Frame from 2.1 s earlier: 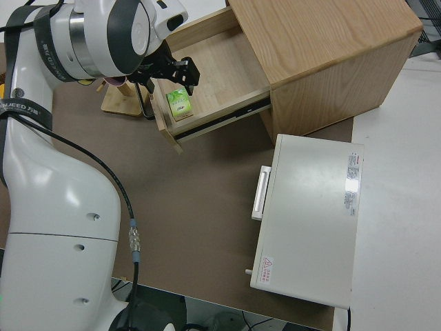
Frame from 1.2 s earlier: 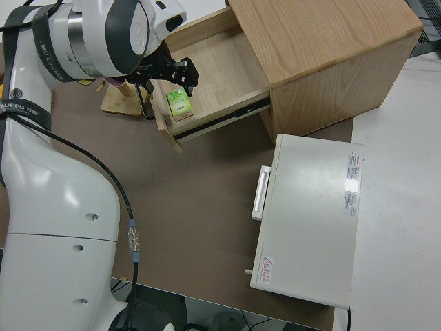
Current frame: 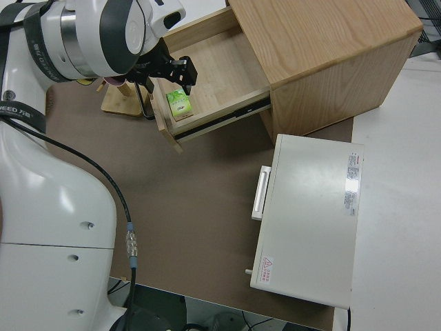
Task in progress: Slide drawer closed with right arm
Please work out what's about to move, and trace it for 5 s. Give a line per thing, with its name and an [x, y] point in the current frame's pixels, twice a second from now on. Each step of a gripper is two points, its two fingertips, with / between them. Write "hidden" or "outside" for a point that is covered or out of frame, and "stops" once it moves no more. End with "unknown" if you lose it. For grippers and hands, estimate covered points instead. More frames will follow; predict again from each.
wooden drawer with black handle: [203, 79] [203, 79] [203, 79] [203, 79] [203, 79] [203, 79] [203, 79] [209, 76] [217, 73] [237, 65] [258, 56]
small green box: [179, 104] [179, 104] [179, 104] [179, 104] [179, 104] [179, 104] [179, 104] [186, 102] [194, 98] [215, 90] [236, 81]
black robot gripper: [151, 92]/[187, 94] [155, 92]/[173, 93] [153, 93]/[156, 94] [116, 109]/[120, 107] [80, 124]/[84, 121] [98, 119]/[102, 116] [116, 114]/[121, 112] [137, 110]/[140, 107] [157, 106]/[161, 103] [180, 100]/[183, 97] [203, 95]/[206, 91]

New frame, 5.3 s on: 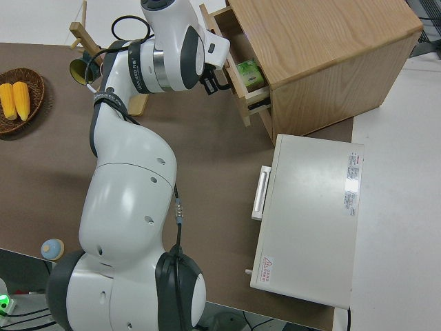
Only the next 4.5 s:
wooden drawer with black handle: [271, 51] [286, 45] [298, 41] stops
black robot gripper: [218, 91]/[220, 87] [230, 90]/[233, 85] [241, 88]/[243, 84] [241, 87]/[244, 83] [234, 88]/[237, 84] [209, 96]/[212, 93] [184, 103]/[187, 102] [167, 107]/[170, 106] [160, 106]/[166, 107] [150, 103]/[178, 105]

